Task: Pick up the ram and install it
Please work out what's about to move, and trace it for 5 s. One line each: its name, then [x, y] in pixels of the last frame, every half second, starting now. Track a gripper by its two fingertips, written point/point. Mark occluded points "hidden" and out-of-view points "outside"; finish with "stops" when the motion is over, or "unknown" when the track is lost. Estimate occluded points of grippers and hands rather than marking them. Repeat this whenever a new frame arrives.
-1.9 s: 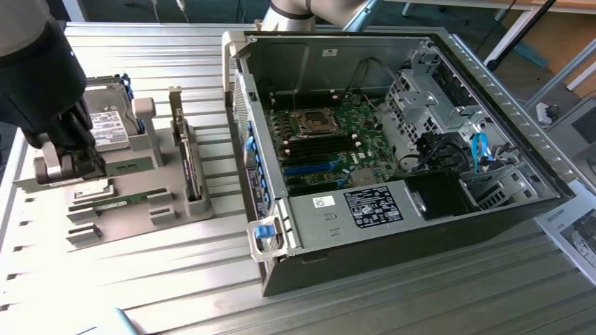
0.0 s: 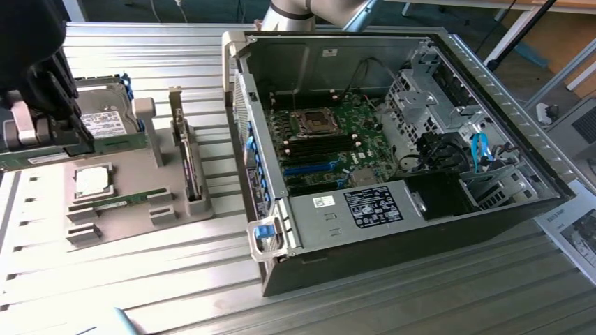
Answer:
green RAM stick: [71, 152] [108, 148] [145, 145] [183, 141] [216, 139] [249, 136] [283, 133] [311, 130] [336, 128] [356, 126] [372, 125]
gripper: [56, 152]/[55, 154] [76, 152]/[75, 154] [102, 153]/[101, 155] [140, 154]/[140, 156] [171, 155]/[170, 157] [205, 156]/[204, 158] [236, 157]/[236, 159] [274, 158]/[274, 160] [297, 159]/[297, 161] [323, 160]/[323, 162] [342, 160]/[342, 162]

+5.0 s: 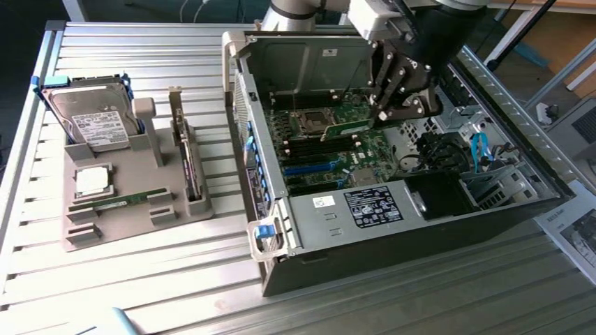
green RAM stick: [372, 125] [391, 123] [403, 122] [406, 122] [406, 122] [400, 122] [393, 122] [386, 123] [378, 123] [366, 124] [355, 125]
gripper: [342, 160]/[342, 162] [367, 161]/[368, 163] [383, 162]/[384, 164] [384, 162]/[385, 164] [384, 162]/[385, 164] [384, 161]/[385, 163] [377, 162]/[378, 164] [369, 163]/[370, 165] [365, 164]/[365, 166] [356, 164]/[356, 166] [346, 166]/[346, 167]

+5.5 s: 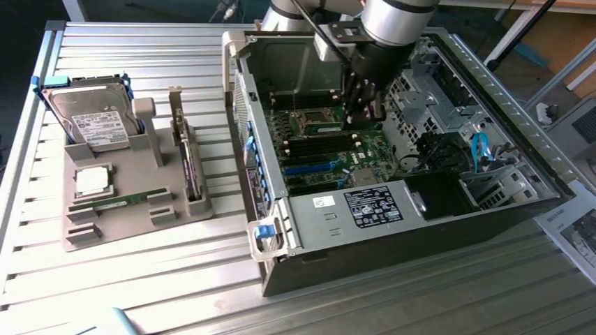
green RAM stick: [344, 126] [336, 127] [331, 128] [330, 131] [330, 134] [329, 138] [329, 141] stops
gripper: [337, 167]/[337, 169] [331, 169]/[331, 171] [326, 170]/[326, 172] [327, 177]/[327, 178] [327, 179]/[327, 181] stops

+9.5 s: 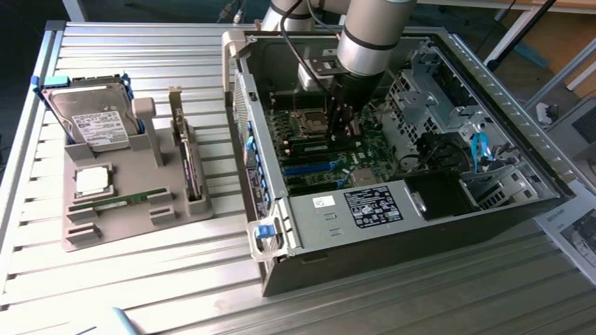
gripper: [327, 186]/[327, 188] [327, 183]/[328, 188] [328, 179]/[328, 180] [337, 179]/[337, 179] [354, 179]/[354, 179] [363, 180]/[363, 180] [363, 180]/[363, 180] [360, 183]/[360, 183] [359, 185]/[359, 185] [359, 186]/[359, 186] [357, 180]/[357, 180]

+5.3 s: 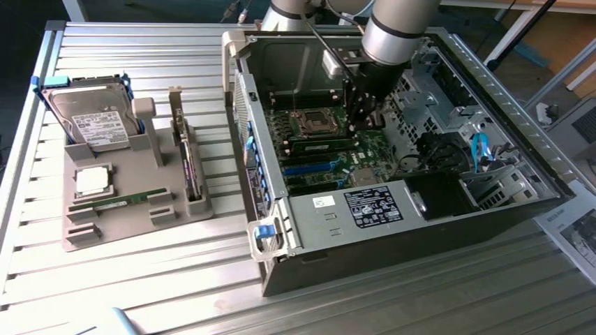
gripper: [347, 180]/[347, 181] [333, 181]/[333, 181] [321, 182]/[321, 182] [321, 183]/[321, 183] [319, 185]/[319, 185] [320, 181]/[320, 182] [321, 175]/[321, 175] [322, 171]/[322, 171] [333, 172]/[333, 172] [350, 173]/[350, 173] [353, 173]/[353, 173]

